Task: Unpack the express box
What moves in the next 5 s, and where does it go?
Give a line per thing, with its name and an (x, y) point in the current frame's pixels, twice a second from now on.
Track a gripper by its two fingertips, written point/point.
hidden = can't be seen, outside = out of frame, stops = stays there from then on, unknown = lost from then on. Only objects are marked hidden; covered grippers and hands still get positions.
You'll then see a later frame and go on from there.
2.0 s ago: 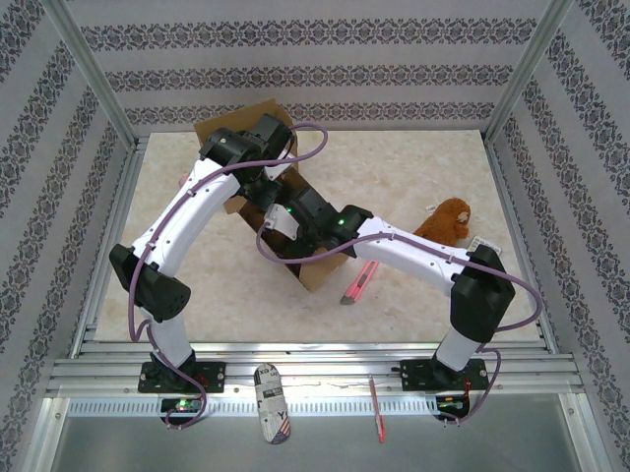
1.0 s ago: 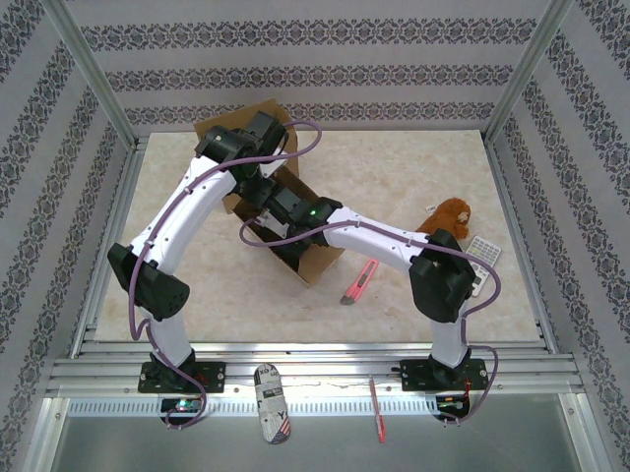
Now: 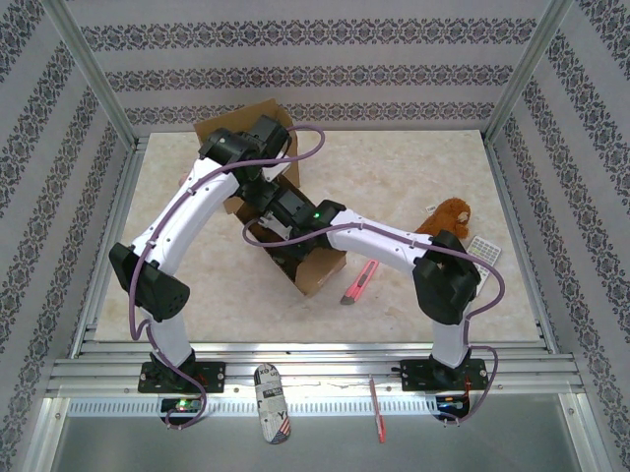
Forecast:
open cardboard box: (289, 233) (296, 240) (303, 245) (315, 248) (310, 242) (308, 241) (288, 235) (289, 226) (292, 217) (296, 208) (297, 203)
large light brown teddy bear: hidden (293, 241) (297, 242) (304, 240) (306, 228) (308, 224) (323, 209) (350, 205) (378, 203) (407, 202) (411, 205)
robot's left gripper: (255, 196)/(255, 197) (259, 200)/(259, 201) (262, 202)/(263, 203) (265, 202)/(265, 203) (259, 200)/(260, 200) (259, 200)/(259, 201) (253, 203)/(254, 203) (231, 199)/(232, 199) (230, 205)/(231, 205) (238, 211)/(239, 211) (243, 207)/(244, 207)
robot's right gripper: (293, 243)/(294, 242) (295, 241)/(296, 240) (297, 238)/(298, 236) (305, 234)/(306, 233) (314, 224)/(315, 223) (317, 223)/(318, 222) (331, 207)/(333, 206) (365, 196)/(367, 195) (396, 191)/(398, 190) (416, 197)/(417, 197) (416, 209)/(417, 209)

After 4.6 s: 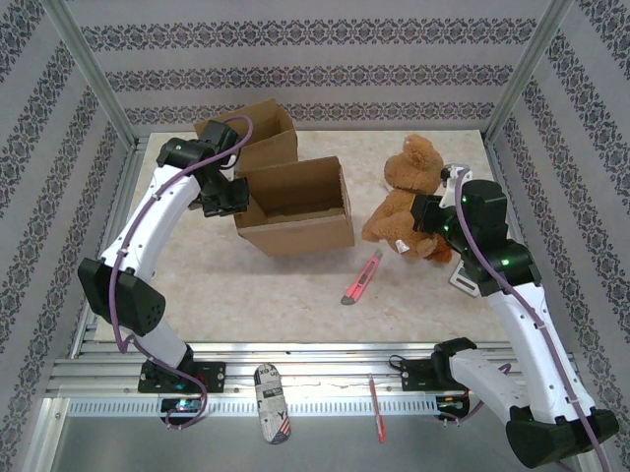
large light brown teddy bear: (411, 202) (411, 206) (412, 210) (411, 202) (409, 192) (408, 182) (406, 184) (403, 189) stops
robot's left gripper: (239, 211)/(240, 211) (244, 206)/(245, 205) (245, 202)/(249, 201) (245, 196)/(263, 188) (241, 180)/(275, 168) (231, 175)/(265, 169) (223, 172)/(259, 170) (220, 173)/(257, 172) (220, 174)/(256, 174) (217, 177)/(254, 178) (212, 182)/(250, 184)
robot's right gripper: (416, 198)/(418, 198) (416, 209)/(417, 209) (417, 209)/(418, 209) (421, 209)/(422, 209) (420, 204)/(421, 204) (417, 175)/(418, 176) (415, 170)/(416, 170) (410, 182)/(411, 182) (402, 185)/(412, 189) (394, 182)/(419, 191) (405, 170)/(436, 183)

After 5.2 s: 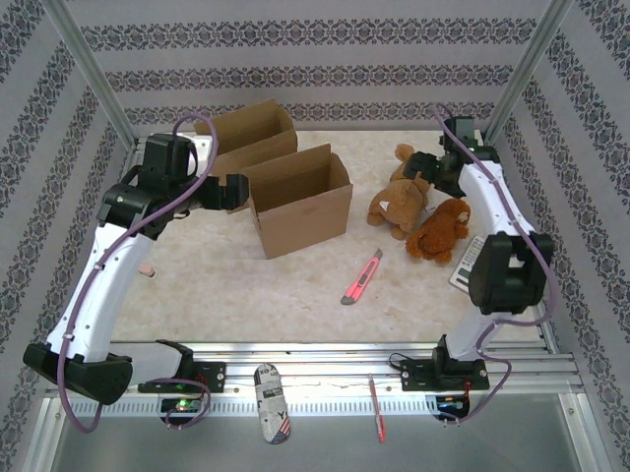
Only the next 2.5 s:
robot's left gripper: (203, 183)/(242, 186) (159, 193)/(199, 189) (167, 248)/(201, 243) (170, 228)/(206, 225) (181, 214)/(215, 213) (187, 218)/(220, 218)
robot's right gripper: (412, 173)/(444, 186) (419, 204)/(452, 213) (418, 228)/(451, 234) (414, 218)/(448, 220) (406, 209)/(439, 208) (406, 212)/(439, 211)

